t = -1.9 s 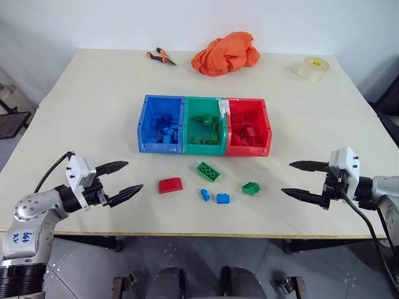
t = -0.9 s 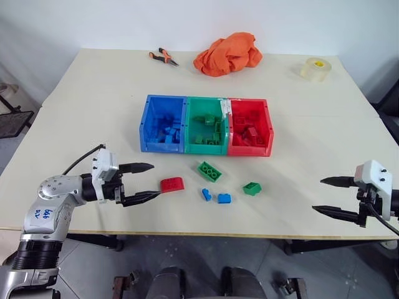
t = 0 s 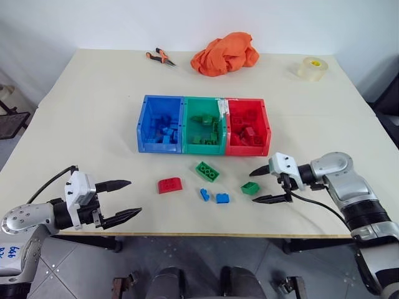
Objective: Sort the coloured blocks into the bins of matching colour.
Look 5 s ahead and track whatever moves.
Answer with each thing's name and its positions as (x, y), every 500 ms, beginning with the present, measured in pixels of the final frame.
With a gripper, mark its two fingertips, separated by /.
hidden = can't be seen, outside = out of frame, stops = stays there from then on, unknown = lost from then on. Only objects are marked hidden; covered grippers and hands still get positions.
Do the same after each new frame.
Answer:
small green block: (251, 188) (247, 178) (206, 126) (193, 126) (196, 130) (197, 130) (198, 130) (196, 130) (191, 130) stops
long green block: (208, 172) (208, 172) (204, 172) (203, 172) (206, 172) (207, 172) (208, 172) (206, 172) (201, 172) stops
wide blue block: (223, 198) (223, 198) (220, 198) (218, 198) (221, 198) (222, 199) (223, 199) (224, 176) (169, 115) (154, 138) (154, 140)
left gripper: (132, 183)/(142, 209) (133, 179)/(144, 206) (136, 175)/(148, 200) (136, 173)/(148, 198) (131, 170)/(142, 194) (133, 169)/(144, 194) (130, 173)/(143, 197) (128, 171)/(142, 195) (127, 163)/(143, 186) (125, 164)/(143, 186) (130, 164)/(145, 186)
right gripper: (249, 175)/(252, 200) (243, 173)/(243, 187) (204, 121)/(199, 135) (201, 101)/(193, 128) (280, 171)/(280, 200) (244, 178)/(243, 206) (220, 188)/(220, 212) (221, 171)/(221, 181) (170, 110)/(168, 121) (158, 100)/(145, 121) (217, 143)/(213, 168)

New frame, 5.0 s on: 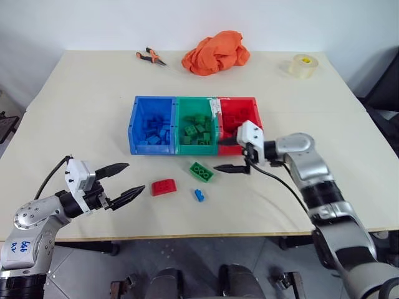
small green block: (191, 130) (194, 130) (196, 130) (193, 130) (191, 130) hidden (191, 131) (191, 131) (194, 131) (198, 131) (201, 131)
long green block: (201, 172) (204, 172) (206, 172) (203, 172) (205, 161) (197, 135) (196, 125) (197, 124) (199, 125) (204, 125) (206, 125)
wide blue block: (154, 140) (156, 139) (160, 138) (156, 139) (154, 140) (154, 140) (155, 139) (157, 139) (160, 138) (163, 138) (166, 138)
narrow blue block: (199, 196) (201, 195) (204, 195) (201, 195) (200, 195) (199, 195) (201, 195) (202, 195) (203, 195) (206, 195) (208, 194)
red block: (163, 187) (166, 186) (169, 186) (166, 186) (164, 186) (164, 186) (165, 186) (166, 186) (168, 186) hidden (173, 185)
left gripper: (130, 164)/(145, 186) (129, 163)/(143, 186) (131, 164)/(145, 186) (129, 167)/(144, 190) (129, 170)/(144, 193) (136, 176)/(144, 204) (140, 179)/(145, 209) (139, 176)/(142, 206) (145, 173)/(148, 204) (180, 178)/(189, 206) (201, 181)/(214, 206)
right gripper: (217, 143)/(213, 168) (264, 176)/(261, 202) (221, 164)/(214, 187) (208, 164)/(201, 183) (209, 155)/(203, 170) (203, 124)/(194, 142) (216, 130)/(209, 156) (241, 155)/(237, 182) (258, 175)/(256, 204) (268, 172)/(270, 203) (277, 173)/(280, 204)

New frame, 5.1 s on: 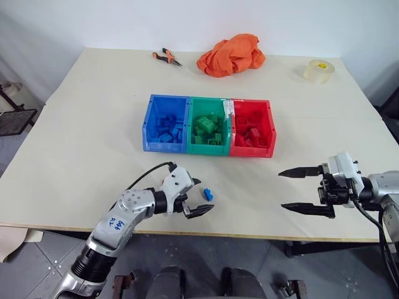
narrow blue block: (208, 194) (209, 193) (213, 189) (207, 157) (174, 123) (162, 124) (163, 124) (163, 124) (165, 124) (167, 124) hidden
red block: (173, 185) (172, 185) (168, 186) (178, 197) (181, 200) (178, 200) (178, 200) (178, 200) (180, 200) (195, 172) (246, 119)
left gripper: (201, 181)/(214, 205) (208, 182)/(219, 203) (211, 183)/(218, 196) (203, 152)/(211, 164) (168, 111)/(182, 120) (163, 115)/(183, 131) (138, 194)/(143, 221) (165, 180)/(171, 208) (183, 189)/(188, 212) (198, 164)/(203, 177) (244, 111)/(252, 124)
right gripper: (278, 174)/(281, 205) (281, 171)/(281, 201) (282, 167)/(281, 197) (284, 164)/(282, 193) (292, 132)/(282, 157) (291, 125)/(280, 149) (282, 159)/(282, 188) (281, 156)/(280, 185) (279, 161)/(279, 191) (290, 152)/(282, 179) (303, 149)/(286, 173)

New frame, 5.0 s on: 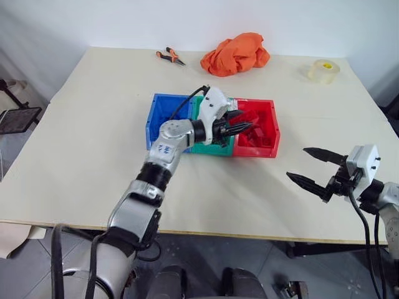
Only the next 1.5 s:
red block: (246, 119) (245, 128) stops
left gripper: (244, 111)/(252, 124) (238, 110)/(249, 125) (189, 135)/(200, 155) (158, 156)/(168, 178)
right gripper: (303, 149)/(286, 173) (303, 153)/(284, 176) (292, 144)/(277, 168) (277, 138)/(269, 164)

